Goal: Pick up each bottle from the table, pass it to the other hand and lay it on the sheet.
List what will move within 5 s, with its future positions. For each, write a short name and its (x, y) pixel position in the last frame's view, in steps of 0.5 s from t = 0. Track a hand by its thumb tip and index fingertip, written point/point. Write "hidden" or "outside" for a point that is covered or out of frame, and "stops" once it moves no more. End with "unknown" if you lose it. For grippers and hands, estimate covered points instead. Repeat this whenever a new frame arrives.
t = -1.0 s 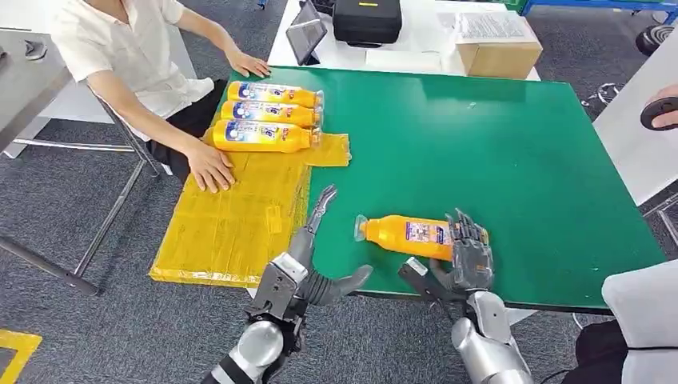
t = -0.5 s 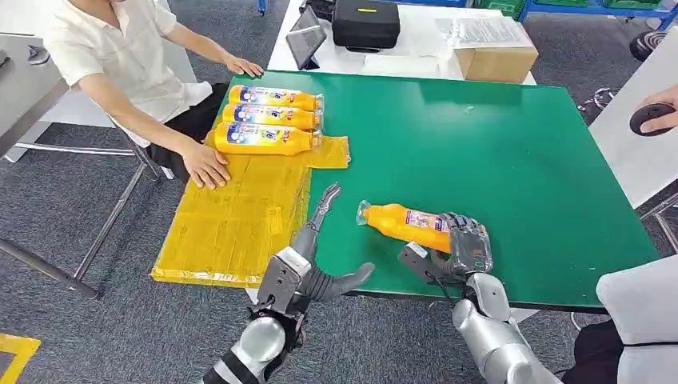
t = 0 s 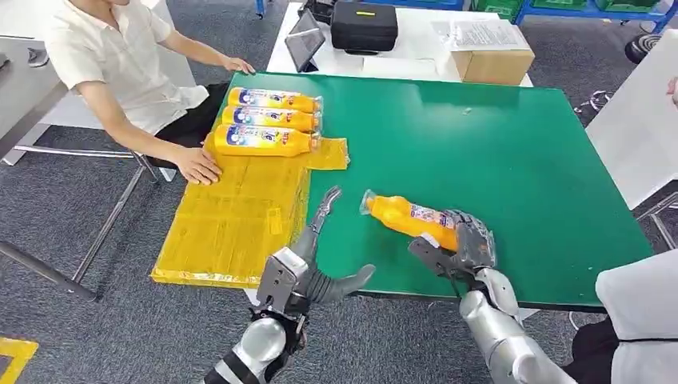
orange juice bottle: (424, 223) (412, 213) (359, 226) (310, 244) (279, 249) (275, 244) (255, 219) (269, 226) (274, 234) (275, 240) (277, 244)
left robot hand: (374, 267)/(340, 190) (293, 259)/(238, 212) (320, 290)/(289, 235) (327, 282)/(287, 241) (314, 270)/(279, 221) (305, 262)/(261, 226) (280, 242)/(229, 213) (272, 254)/(250, 211) (274, 258)/(272, 209) (280, 260)/(289, 209) (291, 271)/(298, 212)
right robot hand: (428, 243)/(447, 211) (415, 251)/(438, 216) (368, 265)/(385, 226) (332, 292)/(334, 241) (307, 297)/(312, 244) (295, 315)/(310, 241) (324, 299)/(361, 229) (373, 278)/(426, 217) (384, 267)/(446, 215) (385, 260)/(452, 216) (386, 263)/(452, 218)
seated person's left hand (as seen): (217, 164)/(220, 174) (200, 158)/(206, 168) (193, 146)/(197, 156) (208, 86)/(213, 94) (219, 69)/(225, 72) (221, 70)/(228, 73) (224, 67)/(230, 69) stops
seated person's right hand (as seen): (234, 70)/(249, 73) (228, 75)/(243, 71) (230, 70)/(243, 67) (232, 60)/(245, 61) (203, 71)/(203, 76) (197, 73)/(193, 79) (200, 70)/(197, 77) stops
bystander's hand: (674, 103)/(667, 92) outside outside outside outside outside (664, 202)/(666, 182) (629, 154)/(616, 164) (618, 137)/(603, 153) (614, 132)/(602, 147) outside

